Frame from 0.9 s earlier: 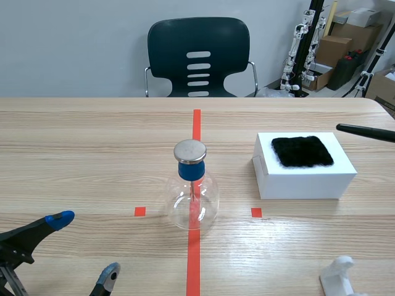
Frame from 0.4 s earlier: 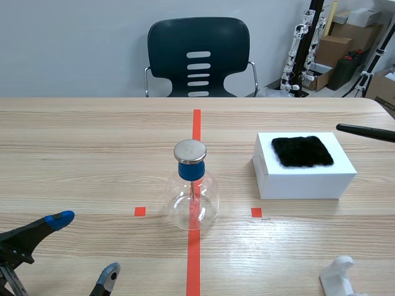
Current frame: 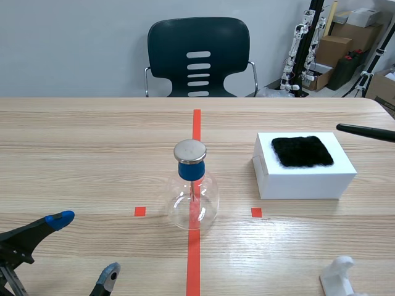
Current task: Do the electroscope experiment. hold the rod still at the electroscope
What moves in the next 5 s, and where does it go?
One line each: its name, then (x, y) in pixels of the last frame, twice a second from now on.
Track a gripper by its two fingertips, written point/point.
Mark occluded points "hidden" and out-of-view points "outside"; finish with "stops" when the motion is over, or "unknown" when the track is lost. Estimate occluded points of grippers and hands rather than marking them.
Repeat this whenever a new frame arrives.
black rod: (368, 132) (362, 97) (331, 86) (307, 84) (297, 94) (286, 104) (281, 109) stops
robot's right gripper: outside outside outside (382, 67)/(385, 58) (359, 86)/(360, 78) (358, 93)/(359, 85) stops

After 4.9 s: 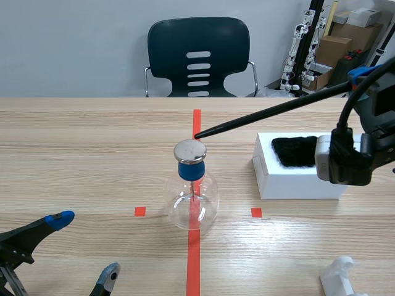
black rod: (281, 109) (281, 109) (288, 92) (332, 64) (348, 104) (360, 137) (360, 142) stops
robot's right gripper: (356, 93)/(357, 85) (356, 93)/(357, 85) (371, 81)/(374, 72) outside outside outside stops

